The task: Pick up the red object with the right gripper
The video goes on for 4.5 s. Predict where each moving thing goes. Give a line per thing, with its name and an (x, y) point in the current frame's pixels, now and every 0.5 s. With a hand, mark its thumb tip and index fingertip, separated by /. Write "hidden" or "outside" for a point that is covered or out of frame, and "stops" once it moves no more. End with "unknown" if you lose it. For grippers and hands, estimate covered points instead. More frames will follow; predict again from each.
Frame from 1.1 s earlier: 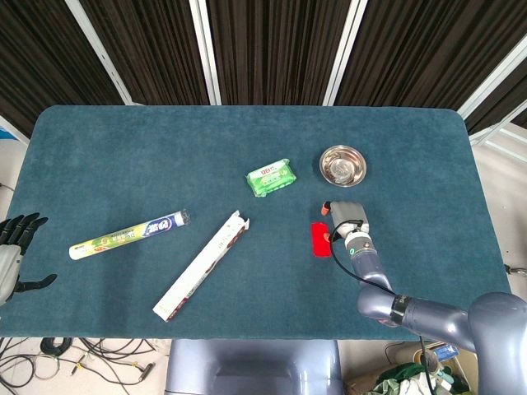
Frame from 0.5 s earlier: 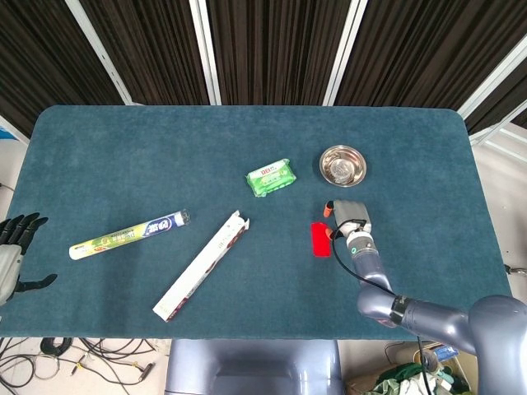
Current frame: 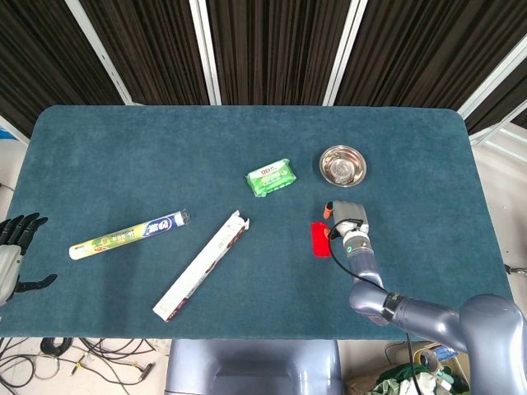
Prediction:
red tape strip: (320, 239) (320, 239) (320, 239) (320, 239) (320, 240) (320, 240) (320, 240) (320, 241) (318, 244) (308, 245)
right robot hand: (326, 230)/(325, 217) (325, 230)/(325, 220) (324, 232)/(324, 223) (324, 230)/(324, 222) (320, 231)/(320, 225) (319, 232)/(319, 228) (319, 229)/(320, 226) (317, 231)/(319, 229) (311, 235)/(312, 232) (310, 242)/(310, 239)

